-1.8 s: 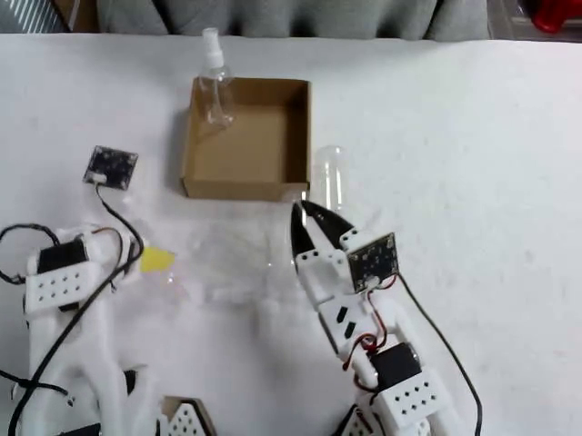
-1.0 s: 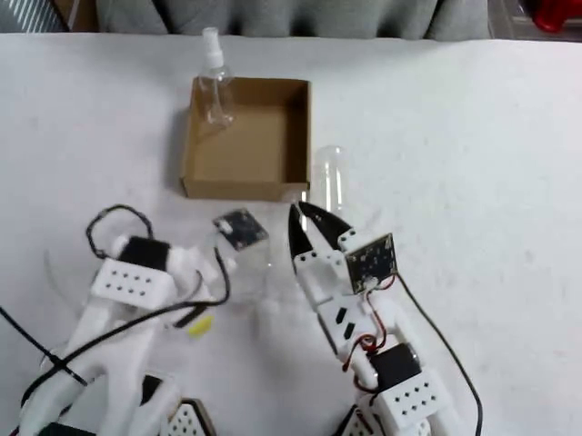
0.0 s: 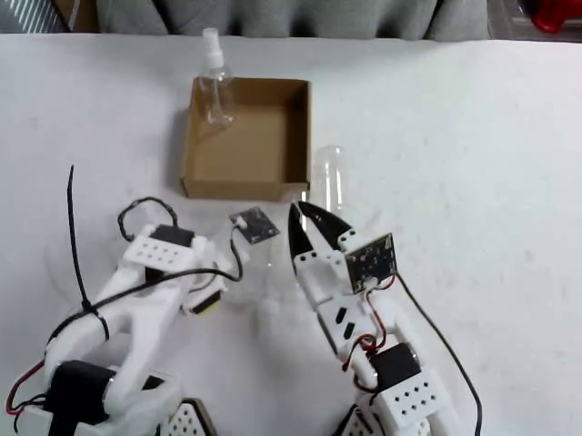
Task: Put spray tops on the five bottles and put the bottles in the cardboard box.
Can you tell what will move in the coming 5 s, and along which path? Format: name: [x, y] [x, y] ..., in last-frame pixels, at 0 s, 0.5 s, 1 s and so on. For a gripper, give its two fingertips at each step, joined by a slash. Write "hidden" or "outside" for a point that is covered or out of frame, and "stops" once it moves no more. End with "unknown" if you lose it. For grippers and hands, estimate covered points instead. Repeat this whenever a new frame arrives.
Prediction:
clear plastic bottle: [175, 292] [144, 255] [126, 232] [112, 213] [102, 201] [101, 199] [95, 202] [64, 217] [27, 234] [14, 244] [7, 255]
left gripper: [173, 282]/[198, 313] [136, 238]/[166, 265] [113, 216]/[149, 233] [92, 199]/[137, 205] [80, 176]/[133, 175] [90, 154]/[141, 155] [91, 158]/[131, 160] [46, 182]/[83, 177] [5, 204]/[38, 196] [0, 211]/[27, 201] outside

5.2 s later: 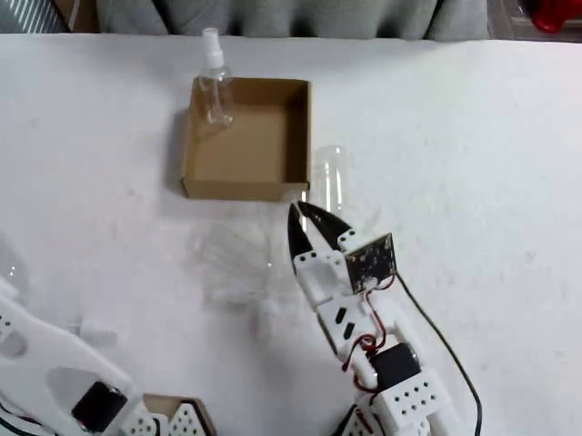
clear plastic bottle: [5, 260] [5, 260] [6, 260] [25, 269] [47, 254] [48, 240] [49, 226] [50, 215] [49, 208] [46, 203] [40, 201]
left gripper: outside outside [0, 269]/[9, 276] [18, 278]/[56, 285] [44, 253]/[83, 268] [44, 229]/[77, 250] [44, 206]/[72, 232] [42, 193]/[68, 224] [37, 194]/[64, 229] [30, 194]/[53, 226] [25, 196]/[44, 229]

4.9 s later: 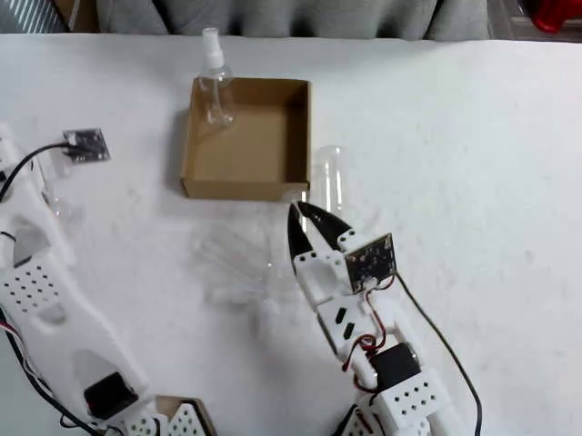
clear plastic bottle: [40, 200] [42, 205] [18, 220] hidden hidden hidden hidden hidden hidden hidden hidden
left gripper: [25, 194]/[45, 227] [27, 202]/[42, 239] [13, 213]/[62, 205] outside outside outside outside outside outside outside outside
right gripper: [292, 203]/[299, 201] [292, 203]/[299, 201] [261, 227]/[267, 223] [200, 289]/[205, 281] [166, 315]/[174, 295] [136, 326]/[148, 288] [106, 337]/[122, 282] [99, 338]/[113, 289] [98, 337]/[108, 300] [96, 336]/[104, 311] [187, 311]/[200, 291]

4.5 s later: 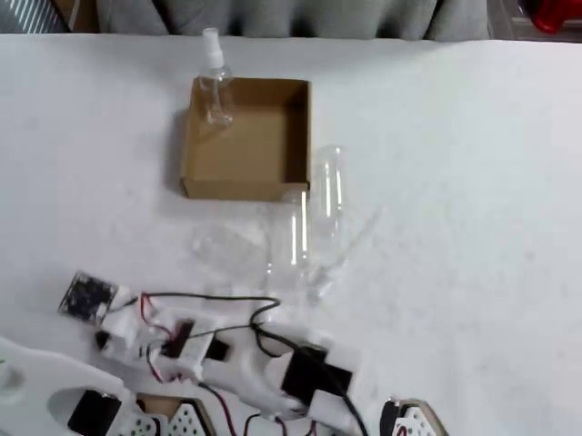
clear plastic bottle: hidden hidden hidden [36, 252] [80, 278] [89, 283] stops
white spray top with dip tube: [91, 322] hidden hidden hidden hidden hidden hidden [557, 325] [550, 324] hidden hidden
left gripper: outside outside outside [21, 225]/[64, 211] [69, 268]/[110, 259] [78, 275]/[120, 267] [81, 276]/[122, 271] stops
right gripper: [96, 336]/[104, 311] [187, 311]/[200, 291] [278, 287]/[296, 272] [367, 273]/[389, 264] [449, 303]/[472, 301] [490, 334]/[512, 336] [521, 353]/[542, 358] [542, 355]/[564, 356] [548, 359]/[569, 356] [529, 352]/[550, 345] [499, 320]/[519, 309]

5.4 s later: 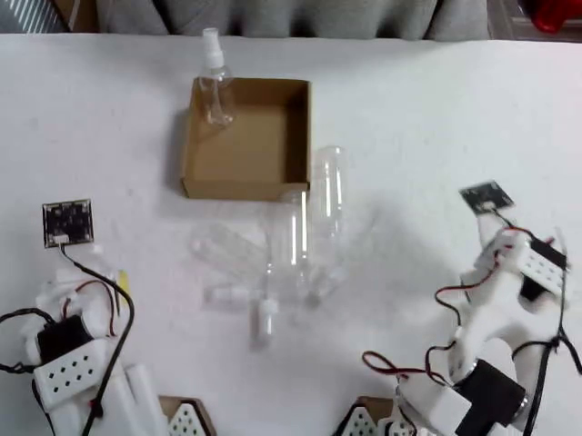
clear plastic bottle: [93, 286] [93, 287] [94, 287] [94, 287] [94, 287] [94, 287] [94, 288] [95, 288] [95, 288] [89, 277] [88, 251]
white spray top with dip tube: hidden [491, 315] hidden hidden hidden hidden hidden [406, 187] [335, 137] [277, 135] [256, 170]
left gripper: [82, 276]/[123, 272] [83, 277]/[124, 272] [83, 277]/[124, 272] [83, 277]/[124, 272] [83, 277]/[124, 273] [83, 277]/[124, 273] [83, 278]/[124, 273] [84, 278]/[125, 273] [84, 278]/[125, 273] [74, 263]/[116, 257] [66, 232]/[111, 223]
right gripper: [473, 286]/[493, 273] [492, 319]/[499, 298] [499, 330]/[499, 308] [499, 332]/[497, 310] [494, 323]/[494, 302] [476, 289]/[487, 274] [459, 255]/[479, 246] [410, 208]/[435, 207] [322, 131]/[351, 132] [263, 125]/[295, 124] [239, 161]/[273, 159]

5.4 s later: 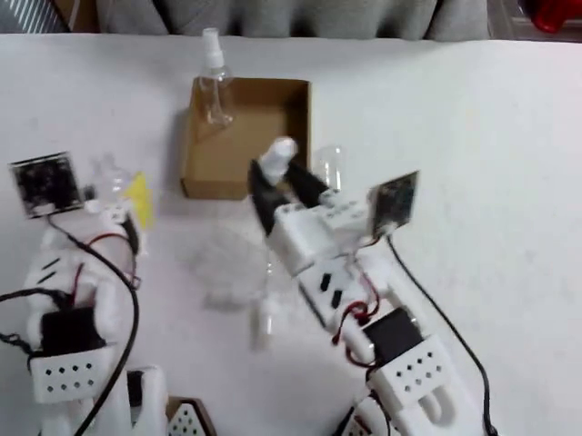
clear plastic bottle: [113, 202] [164, 203] [164, 205] [164, 207] [165, 209] [166, 209] hidden hidden hidden hidden [165, 209]
white spray top with dip tube: [270, 167] [340, 142] [287, 127] [234, 113] [186, 106] [165, 124] [157, 136] [149, 148] [148, 157] [152, 164] [156, 170]
left gripper: [90, 185]/[141, 172] [144, 185]/[195, 181] [144, 183]/[195, 182] stops
right gripper: [254, 161]/[286, 158] [327, 127]/[362, 135] [269, 115]/[309, 116] [210, 103]/[255, 96] [159, 97]/[208, 84] [137, 116]/[184, 97] [131, 129]/[174, 109] [124, 141]/[164, 121] [126, 135]/[157, 118] [132, 115]/[151, 106] [142, 113]/[153, 109]

